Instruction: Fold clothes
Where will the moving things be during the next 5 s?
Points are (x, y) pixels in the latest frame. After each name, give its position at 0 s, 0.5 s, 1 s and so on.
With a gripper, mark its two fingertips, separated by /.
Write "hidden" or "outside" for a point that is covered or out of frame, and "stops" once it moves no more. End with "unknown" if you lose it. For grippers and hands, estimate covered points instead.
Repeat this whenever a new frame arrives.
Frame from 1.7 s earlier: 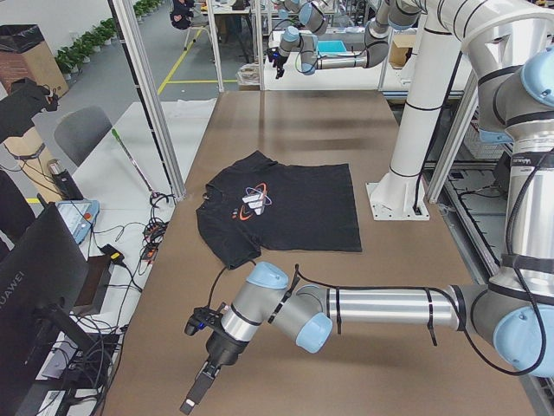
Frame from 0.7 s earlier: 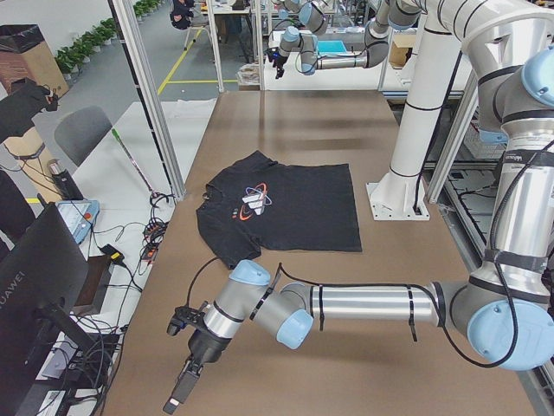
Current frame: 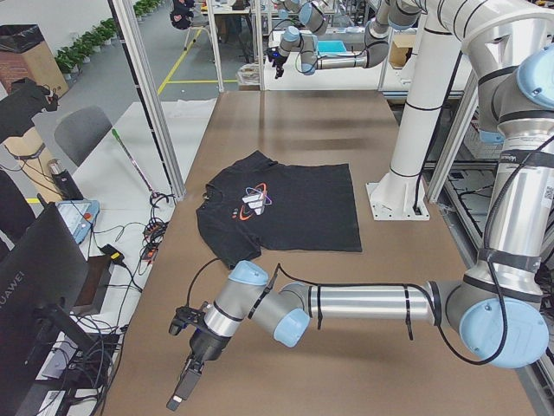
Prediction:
left gripper: (171, 410)/(173, 404) (173, 400)/(175, 394) (175, 388)/(177, 383) (177, 374)/(180, 369) (189, 336)/(193, 331) (202, 298)/(206, 295) (210, 270)/(216, 269) (216, 249)/(222, 248) (217, 245)/(224, 244) stops
right gripper: (275, 79)/(279, 78) (275, 79)/(279, 78) (275, 80)/(278, 79) (273, 82)/(276, 81) (267, 94)/(270, 93) (263, 105)/(266, 104) (260, 118)/(264, 117) (257, 133)/(262, 132) (256, 142)/(260, 141) (256, 147)/(260, 147) (257, 149)/(261, 149)

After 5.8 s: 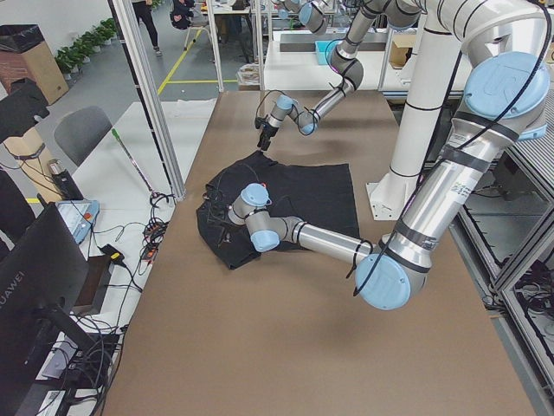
left gripper: (219, 244)/(226, 244) (219, 244)/(226, 244) (219, 243)/(226, 243) (218, 242)/(225, 242) (218, 241)/(225, 241) (217, 242)/(224, 242) (217, 242)/(224, 243) (216, 246)/(223, 246) (215, 251)/(221, 250) (214, 255)/(219, 254) (216, 265)/(221, 262)
right gripper: (259, 153)/(262, 153) (260, 152)/(261, 153) (257, 150)/(259, 151) (255, 148)/(257, 149) (253, 146)/(255, 147) (246, 155)/(247, 156) (244, 166)/(246, 166) (245, 166)/(247, 167) stops

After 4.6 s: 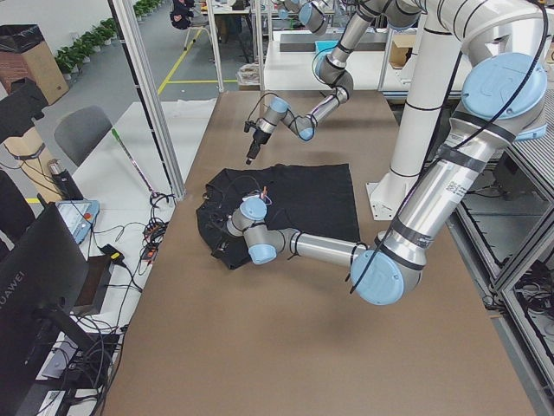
left gripper: (214, 257)/(219, 255) (217, 267)/(221, 264) (220, 276)/(224, 272) (223, 276)/(226, 273) (225, 271)/(228, 268) (226, 260)/(229, 259) (227, 249)/(230, 249) (230, 229)/(233, 229) (233, 208)/(236, 208) (236, 196)/(238, 196) (238, 196)/(240, 196)

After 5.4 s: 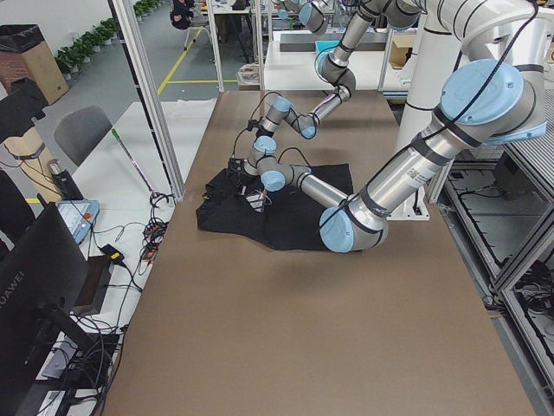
left gripper: (240, 195)/(242, 195) (237, 195)/(244, 196) (242, 204)/(249, 205) (248, 213)/(255, 213) (268, 219)/(275, 218) (295, 223)/(303, 222) (301, 225)/(309, 224) (304, 225)/(312, 224) stops
right gripper: (248, 162)/(252, 163) (249, 162)/(252, 163) (255, 157)/(259, 158) (262, 153)/(266, 154) (279, 149)/(283, 149) (300, 144)/(305, 144) (320, 151)/(325, 151) (334, 157)/(340, 157) (339, 161)/(345, 161) (344, 166)/(350, 166) (345, 167)/(350, 167)

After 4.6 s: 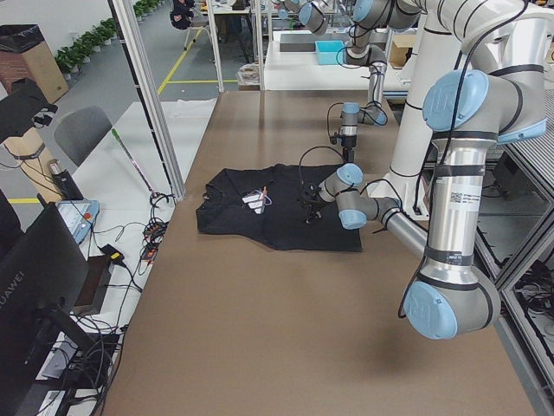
left gripper: (306, 223)/(314, 222) (306, 222)/(314, 221) (306, 221)/(314, 220) (306, 220)/(313, 219) (308, 219)/(316, 219) (311, 219)/(319, 218) (322, 227)/(330, 226) (333, 235)/(341, 234) (343, 242)/(351, 242) (348, 247)/(355, 247) (352, 251)/(359, 252)
right gripper: (345, 167)/(351, 167) (345, 167)/(350, 167) (344, 166)/(348, 166) (344, 164)/(347, 164) (341, 160)/(343, 160) (337, 154)/(339, 154) stops

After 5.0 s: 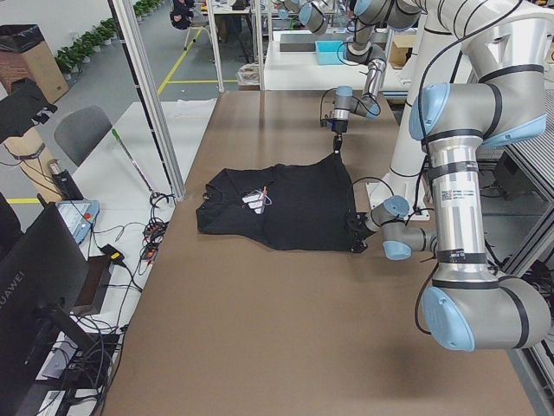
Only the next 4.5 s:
black printed T-shirt: (282, 205) (282, 205) (282, 205) (283, 204) (283, 203) (286, 201) (296, 193) (296, 194) (295, 196) (294, 198)
left gripper: (352, 251)/(359, 252) (354, 253)/(361, 254) (356, 253)/(362, 255) (356, 245)/(361, 247) (356, 238)/(360, 240) (357, 224)/(360, 225) (358, 191)/(361, 193) (350, 186)/(353, 188) (341, 186)/(343, 187) (333, 185)/(336, 187)
right gripper: (336, 153)/(338, 153) (336, 153)/(338, 153) (336, 152)/(339, 152) (337, 150)/(339, 150) (337, 148)/(340, 148) (340, 142)/(342, 142) (348, 126)/(350, 126) (342, 124)/(344, 124) (333, 125)/(335, 125) (326, 126)/(329, 126)

